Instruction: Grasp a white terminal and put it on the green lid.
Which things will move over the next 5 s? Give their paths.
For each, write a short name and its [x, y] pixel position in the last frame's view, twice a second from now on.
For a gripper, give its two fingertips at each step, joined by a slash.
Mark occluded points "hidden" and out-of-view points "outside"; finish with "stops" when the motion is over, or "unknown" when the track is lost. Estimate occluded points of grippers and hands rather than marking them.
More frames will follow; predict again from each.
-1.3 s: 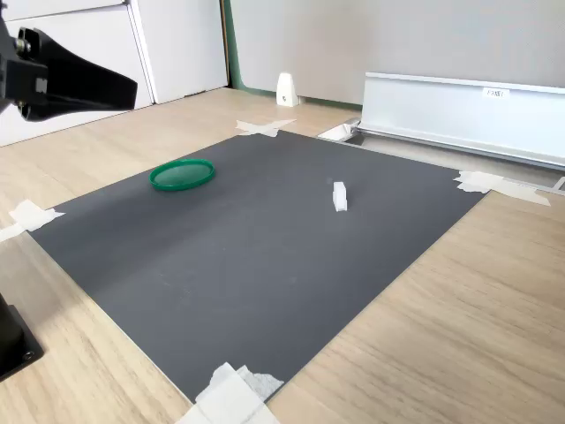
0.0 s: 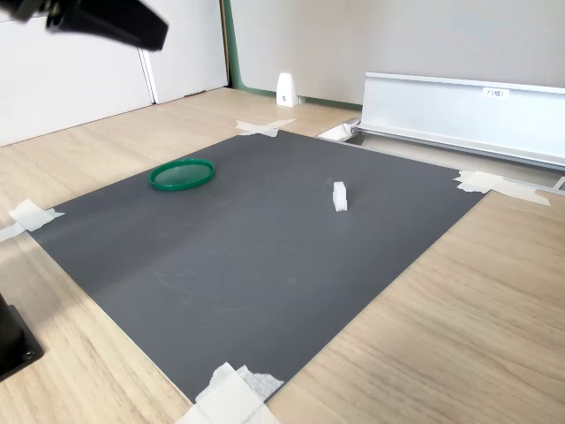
white terminal block: [340, 196] [340, 196] [340, 196] [340, 196] [340, 196] [340, 196] [340, 196] [340, 196] [340, 196] [327, 172] [244, 63]
gripper: [159, 43]/[159, 43] [219, 13]/[219, 13] [272, 27]/[272, 27] [288, 72]/[329, 63] [311, 71]/[377, 61] [308, 143]/[367, 137] [316, 186]/[372, 180] [319, 197]/[364, 193] [331, 194]/[349, 192] [328, 194]/[336, 194] [246, 44]/[255, 42]

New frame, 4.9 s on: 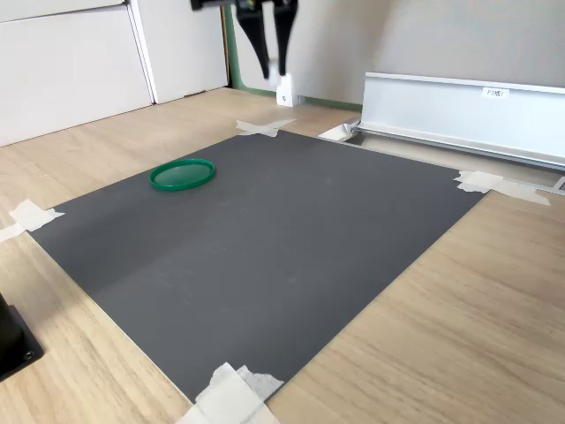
white terminal block: [275, 73] [122, 21] [148, 80] [169, 126] [176, 148] [177, 163] stops
gripper: [275, 75]/[283, 74] [116, 21]/[124, 20] [130, 80]/[137, 79] [165, 133]/[172, 131] [172, 147]/[179, 146] [171, 158]/[181, 156] [152, 144]/[197, 133] outside outside [126, 62]/[127, 62] [128, 73]/[128, 73]

